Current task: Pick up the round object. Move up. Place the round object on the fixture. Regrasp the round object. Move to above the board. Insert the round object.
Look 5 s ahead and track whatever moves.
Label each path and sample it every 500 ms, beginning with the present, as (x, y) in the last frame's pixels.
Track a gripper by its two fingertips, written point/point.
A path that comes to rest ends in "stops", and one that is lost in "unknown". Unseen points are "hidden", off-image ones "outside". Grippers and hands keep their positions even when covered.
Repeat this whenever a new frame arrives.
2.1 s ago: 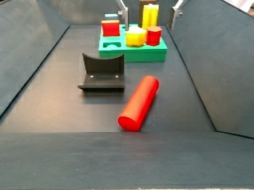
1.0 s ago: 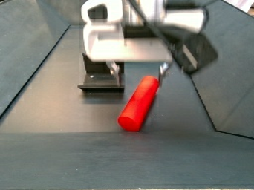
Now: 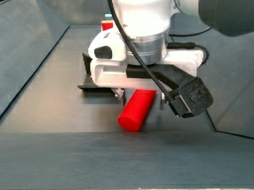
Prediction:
red cylinder: (139, 103) (141, 103) (142, 103) (142, 102) (143, 98) (144, 84) (144, 62) (134, 44) (122, 27) (109, 14) (102, 12)
gripper: (126, 105)/(158, 107) (126, 108)/(158, 111) (134, 109)/(149, 110) (135, 109)/(149, 111) (135, 102)/(150, 104) (135, 91)/(151, 92) (136, 71)/(155, 72) (138, 48)/(159, 49) (112, 33)/(129, 35) (101, 23)/(116, 25) (93, 20)/(109, 22)

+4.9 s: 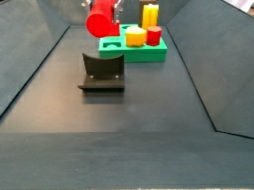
red cylinder: (102, 12) (101, 12) (102, 23) (103, 37) (103, 48) (102, 52) (102, 57) stops
gripper: (94, 20)/(110, 22) (93, 18)/(109, 20) (94, 17)/(109, 18) (96, 37)/(110, 36) (96, 61)/(109, 61) (96, 64)/(108, 64) (86, 58)/(115, 58) (82, 37)/(113, 37) (79, 13)/(112, 12) outside outside

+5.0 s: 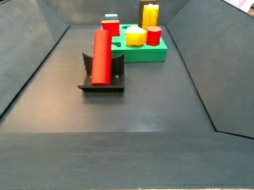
red cylinder: (102, 57) (102, 57) (102, 57) (102, 57) (102, 57) (102, 57) (102, 57) (103, 57) (105, 45) (108, 25) hidden
gripper: outside outside outside outside outside (84, 2)/outside (87, 28)/(117, 26) (89, 47)/(117, 45) (99, 37)/(111, 36) (101, 15)/(114, 13) outside

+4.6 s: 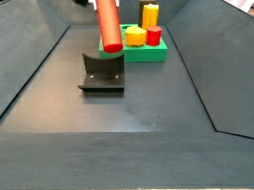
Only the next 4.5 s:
red cylinder: (109, 21) hidden hidden hidden hidden (131, 0) (125, 2) (128, 8) (130, 13) (133, 17)
gripper: (101, 9)/(115, 7) outside outside outside outside outside outside outside outside (129, 7)/(139, 7)

